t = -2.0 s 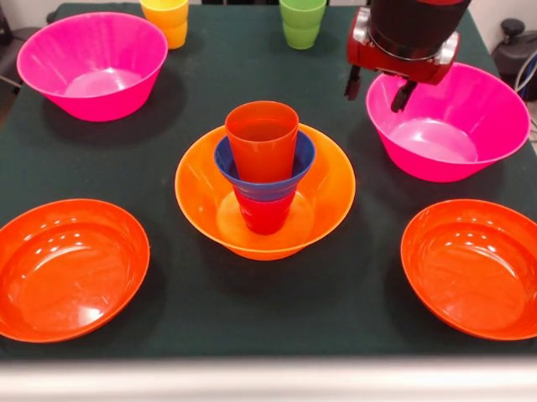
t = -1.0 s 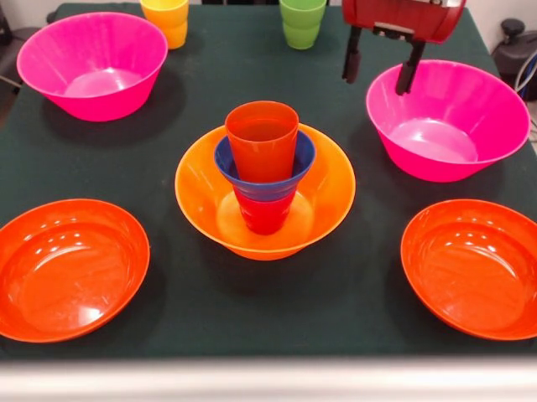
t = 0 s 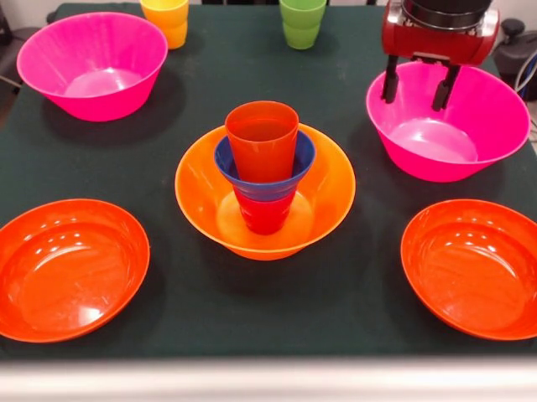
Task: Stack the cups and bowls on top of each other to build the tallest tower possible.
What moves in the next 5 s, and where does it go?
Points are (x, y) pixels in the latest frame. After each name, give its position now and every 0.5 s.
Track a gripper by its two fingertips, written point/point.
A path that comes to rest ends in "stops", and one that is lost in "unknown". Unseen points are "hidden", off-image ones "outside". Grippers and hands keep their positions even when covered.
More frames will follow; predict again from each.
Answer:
gripper: (437, 109)/(399, 102) (416, 103)/(381, 97) (405, 100)/(372, 94) (400, 109)/(367, 103) (393, 107)/(361, 101) (373, 102)/(373, 102) (372, 107)/(372, 107) (376, 107)/(366, 105) (386, 109)/(355, 103) (386, 117)/(355, 111) (384, 119)/(353, 113)

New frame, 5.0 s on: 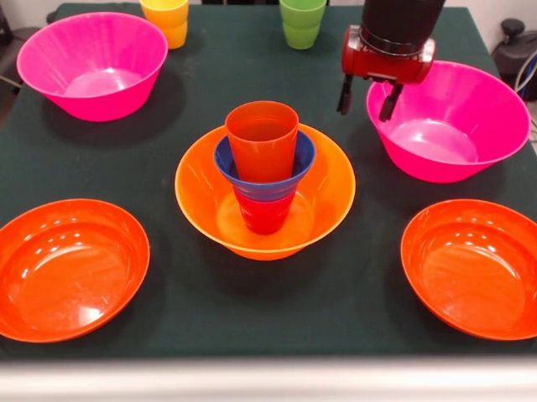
pink plastic bowl: (447, 121) (443, 121) (443, 121) (442, 116) (437, 112) (434, 116) (449, 111) (454, 111) (463, 115) (471, 121) (475, 126)
gripper: (384, 119)/(353, 113) (370, 115)/(369, 115) (370, 114)/(369, 114) (375, 98)/(375, 98) (378, 69)/(378, 69) (389, 64)/(389, 64) (409, 63)/(409, 63) (415, 63)/(415, 63) (419, 70)/(416, 70) (441, 85)/(408, 85) (442, 88)/(408, 89)

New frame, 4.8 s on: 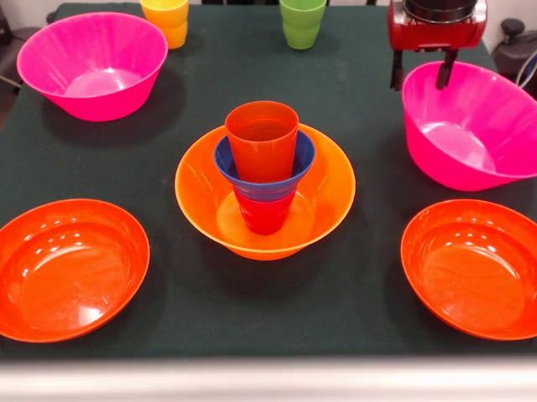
pink plastic bowl: (475, 126) (474, 128) (470, 131) (456, 124) (449, 121) (454, 121) (473, 121) (486, 120) (474, 113) (428, 116) (437, 125)
gripper: (443, 87)/(409, 87) (435, 94)/(403, 95) (417, 104)/(386, 104) (390, 98)/(359, 97) (383, 106)/(352, 105) (413, 105)/(380, 107) (409, 105)/(409, 105) (419, 103)/(419, 103) (421, 75)/(421, 75) (432, 50)/(432, 50) (450, 52)/(450, 52)

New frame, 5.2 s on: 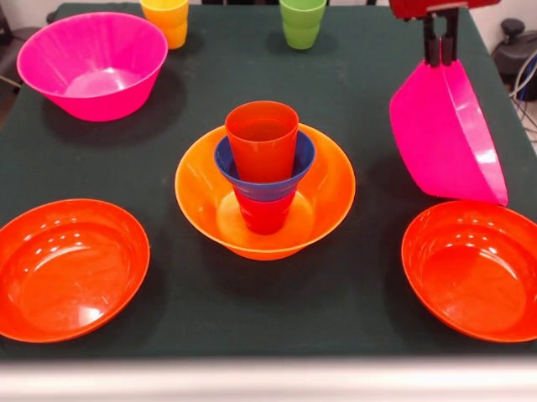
pink plastic bowl: (449, 128) (455, 142) (451, 146) (446, 142) (447, 135) (452, 130) (455, 129) (439, 136) stops
shallow red-orange bowl: (487, 271) (490, 286) (490, 291) stops
gripper: (447, 67)/(447, 67) (472, 103)/(472, 103) (454, 117)/(454, 117) (422, 102)/(422, 102) (393, 95)/(393, 95) (390, 79)/(390, 79) (412, 77)/(385, 77) (415, 76)/(383, 76) (405, 87)/(372, 86) (398, 97)/(364, 95) (375, 97)/(342, 94)

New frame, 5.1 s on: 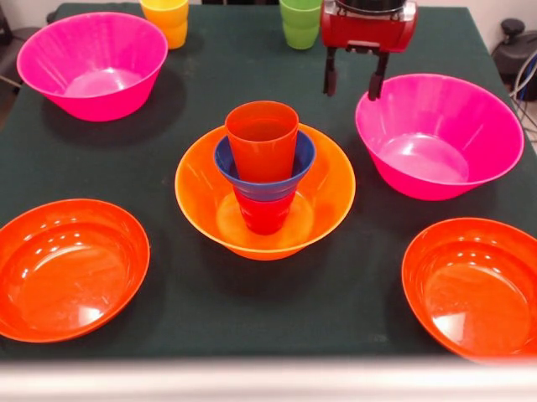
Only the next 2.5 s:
pink plastic bowl: (439, 136) (437, 135) (424, 131) (418, 129) (427, 134) (438, 140)
gripper: (379, 97)/(345, 94) (364, 103)/(332, 99) (355, 114)/(325, 110) (355, 119)/(325, 115) (361, 119)/(331, 115) (384, 120)/(352, 117)

